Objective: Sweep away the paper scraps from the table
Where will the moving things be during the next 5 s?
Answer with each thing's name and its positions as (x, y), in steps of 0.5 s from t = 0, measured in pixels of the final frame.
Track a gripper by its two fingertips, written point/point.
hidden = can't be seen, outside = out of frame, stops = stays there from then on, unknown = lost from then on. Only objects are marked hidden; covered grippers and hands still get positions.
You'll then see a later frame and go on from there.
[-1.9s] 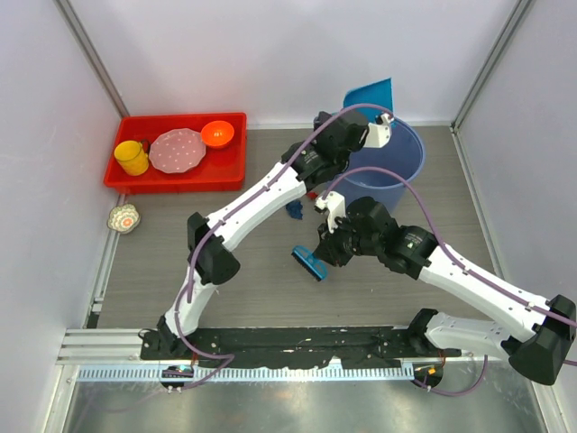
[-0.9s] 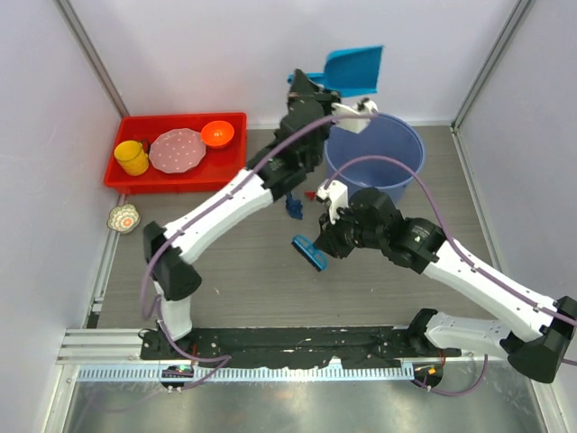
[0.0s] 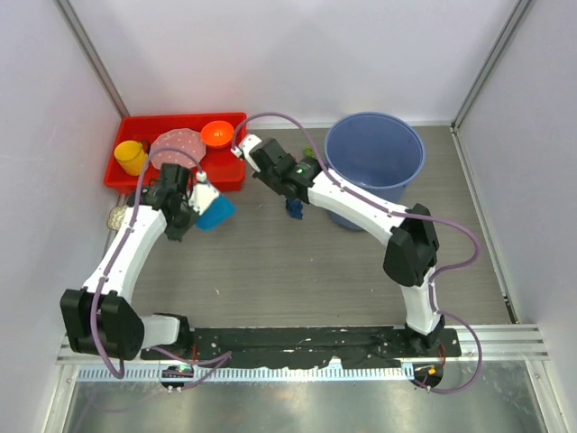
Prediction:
blue dustpan: (210, 214) (232, 247) (241, 251) (247, 247) (256, 243) (263, 226) (267, 175) (285, 130) (312, 114) (336, 105) (359, 97)
blue hand brush: hidden (292, 217) (290, 211) (277, 221) (273, 222) (283, 190) (291, 235) (298, 275) stops
large dark blue paper scrap: (294, 208) (286, 223) (278, 229) (267, 236) (263, 237) (266, 220) (267, 174) (284, 132) hidden hidden hidden
robot's left gripper: (175, 234)/(177, 236) (198, 266)/(199, 268) (206, 263)/(208, 265) (213, 258)/(214, 260) (222, 258)/(223, 259) (234, 251)/(235, 253) (236, 201)/(237, 202) (248, 158)/(250, 159) (288, 149)/(290, 151) (320, 130)/(321, 132) (320, 109)/(320, 112)
robot's right gripper: (281, 178)/(282, 177) (286, 209)/(287, 208) (272, 203)/(274, 202) (275, 214)/(276, 213) (268, 213)/(270, 212) (286, 173)/(289, 172) (293, 241)/(294, 239) (303, 273)/(304, 271) (299, 276)/(300, 274) (298, 272)/(299, 271) (299, 271)/(300, 269)

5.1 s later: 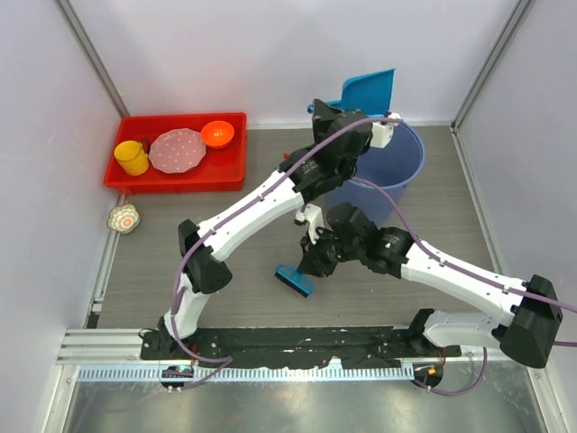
blue dustpan: (363, 96) (221, 74) (194, 174) (203, 207) (208, 232) (213, 243) (219, 243) (226, 242) (235, 240) (240, 217) (265, 172)
blue hand brush: (297, 279) (280, 216) (291, 148) (283, 172) (263, 204) (251, 223) (249, 222) (247, 221) (251, 223) (285, 201) (307, 221)
small dark blue paper scrap: hidden hidden hidden hidden (248, 224) (244, 231) (239, 236) (235, 240) (239, 243) (244, 222) (267, 181)
green paper scrap: hidden (312, 153) (312, 153) hidden hidden hidden hidden (264, 232) (268, 235) stops
long red paper scrap: (291, 160) (291, 160) hidden hidden hidden hidden hidden hidden hidden (255, 223) (255, 223)
robot's left gripper: (316, 105)/(316, 107) (190, 120)/(192, 122) (160, 207)/(162, 208) (173, 243)/(175, 244) (179, 261)/(180, 263) (182, 262)/(184, 263) (181, 260)/(182, 261) (189, 258)/(190, 259) (204, 257)/(205, 259) (210, 246)/(211, 248) (214, 188)/(216, 190)
robot's right gripper: (300, 269)/(301, 268) (278, 210)/(279, 208) (283, 146)/(284, 145) (300, 151)/(301, 150) (270, 189)/(270, 187) (268, 220)/(269, 218) (259, 200)/(260, 198) (247, 215)/(249, 214) (249, 216)/(251, 215) (279, 189)/(281, 188) (316, 233)/(317, 232)

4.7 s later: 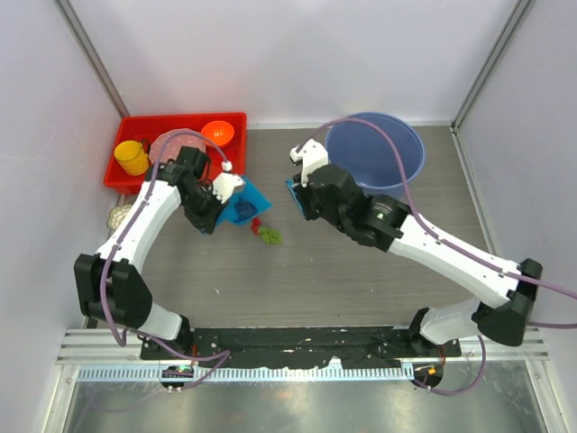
blue dustpan: (241, 202) (283, 150) (326, 97) (367, 116) (366, 112) (314, 129) (225, 192) (224, 268) (235, 265) (232, 262) (229, 257)
blue hand brush: (299, 198) (313, 238) (326, 279) (324, 279) (322, 277) (322, 275) hidden (288, 237) (263, 252) (264, 235) (261, 207)
small dark blue paper scrap: (244, 209) (284, 161) (324, 113) hidden hidden hidden hidden hidden hidden hidden hidden
green paper scrap: (270, 235) (270, 235) (270, 235) (270, 235) (270, 235) (270, 235) (270, 235) (267, 235) (252, 234) stops
robot's left gripper: (210, 229)/(212, 231) (231, 169)/(233, 171) (289, 135)/(291, 136) (324, 126)/(325, 129) (325, 111)/(324, 113) (258, 103)/(260, 106) (184, 224)/(186, 226) (189, 279)/(190, 281) (200, 278)/(201, 279) (193, 274)/(195, 276) (195, 273)/(196, 275)
robot's right gripper: (299, 196)/(301, 195) (321, 256)/(323, 254) (328, 275)/(330, 274) (327, 275)/(329, 273) (327, 275)/(328, 273) (318, 254)/(320, 252) (293, 219)/(295, 218) (283, 230)/(285, 228) (258, 246)/(259, 244) (262, 213)/(263, 212) (255, 206)/(257, 205)

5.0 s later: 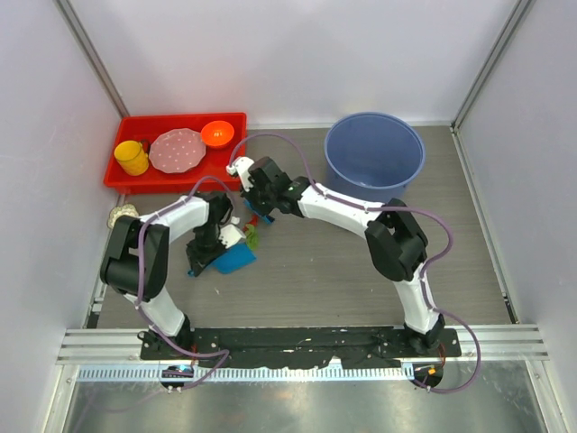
blue dustpan: (229, 257) (236, 253) (245, 242) (255, 185) (300, 135) (349, 118) (373, 114) (378, 110) (359, 89) (322, 94) (244, 173)
blue hand brush: (261, 209) (259, 225) (286, 211) (320, 236) (327, 271) (323, 275) (322, 275) (321, 274) (319, 269) (313, 250) (300, 204)
green paper scrap: (251, 236) (249, 245) (253, 238) (256, 189) (293, 147) (341, 129) (364, 116) hidden hidden hidden hidden
long red paper scrap: (253, 221) (244, 235) (242, 232) hidden hidden hidden (370, 131) hidden hidden hidden hidden
robot's left gripper: (195, 272)/(196, 274) (200, 274)/(201, 275) (217, 267)/(218, 269) (224, 216)/(226, 218) (270, 148)/(272, 149) (307, 144)/(309, 146) (329, 116)/(330, 119) (337, 98)/(337, 99) (337, 97)/(336, 99) (277, 102)/(279, 104) (200, 202)/(202, 204)
robot's right gripper: (253, 208)/(255, 207) (248, 230)/(250, 229) (282, 195)/(285, 194) (324, 239)/(326, 237) (329, 268)/(330, 267) (326, 270)/(327, 269) (324, 270)/(325, 269) (324, 270)/(325, 268) (326, 269)/(328, 268) (316, 257)/(317, 255) (298, 194)/(300, 192)

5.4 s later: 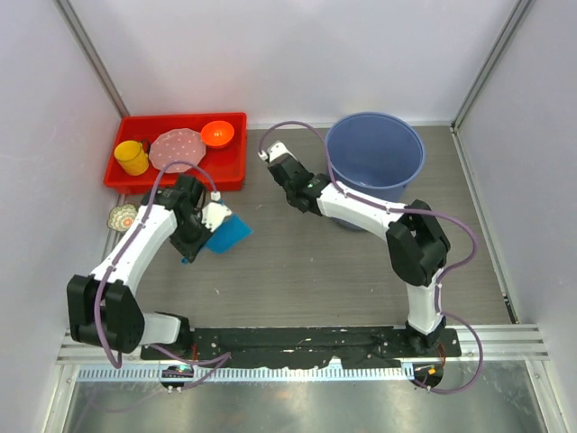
blue dustpan: (223, 234) (225, 253) (234, 256) (236, 261) (243, 262) (253, 248) (264, 211) (270, 128) (326, 98) (369, 109) (356, 102)
blue hand brush: hidden hidden (269, 240) (283, 226) (274, 235) (282, 235) (311, 223) (308, 277) (304, 288) (300, 288) (299, 284)
small red paper scrap: hidden hidden (257, 248) (259, 254) (261, 257) (263, 244) (265, 210) (260, 145) hidden hidden hidden
robot's left gripper: (190, 257)/(192, 259) (193, 274)/(195, 276) (199, 270)/(200, 272) (198, 269)/(199, 271) (202, 274)/(203, 276) (225, 272)/(226, 274) (238, 242)/(239, 244) (241, 164)/(242, 166) (288, 124)/(290, 126) (332, 124)/(332, 126) (324, 97)/(324, 99)
robot's right gripper: (305, 182)/(307, 181) (296, 199)/(298, 197) (264, 240)/(265, 238) (282, 220)/(284, 219) (259, 237)/(261, 236) (285, 218)/(287, 217) (317, 213)/(319, 212) (311, 273)/(312, 271) (306, 281)/(307, 280) stops

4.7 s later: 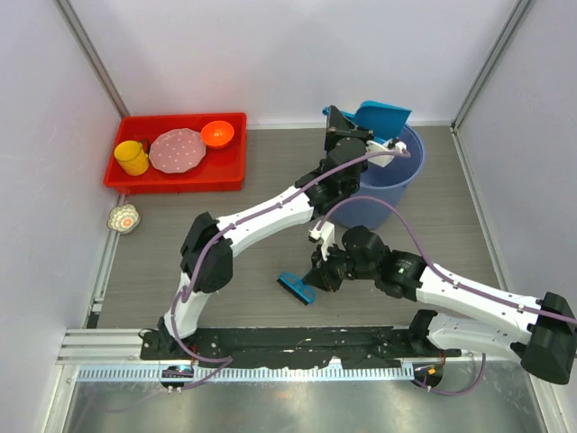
blue dustpan: (378, 119) (339, 89) (251, 181) (257, 240) (258, 236) stops
blue hand brush: (299, 287) (299, 281) (301, 277) (310, 267) (292, 240) (269, 229) (263, 234) stops
robot's left gripper: (333, 111)/(332, 113) (296, 96)/(297, 98) (214, 199)/(216, 201) (225, 259)/(226, 260) (228, 244)/(238, 256) (183, 214)/(200, 219) (173, 224)/(190, 227) (175, 225)/(191, 227) (181, 233)/(197, 235) (183, 226)/(207, 228) (177, 218)/(205, 215)
robot's right gripper: (304, 280)/(305, 278) (306, 277)/(307, 275) (306, 272)/(307, 270) (312, 263)/(314, 262) (315, 255)/(316, 253) (259, 222)/(260, 220) (246, 243)/(250, 236) (234, 269)/(244, 244) (291, 255)/(307, 237) (341, 239)/(364, 236) (368, 232)/(394, 237)

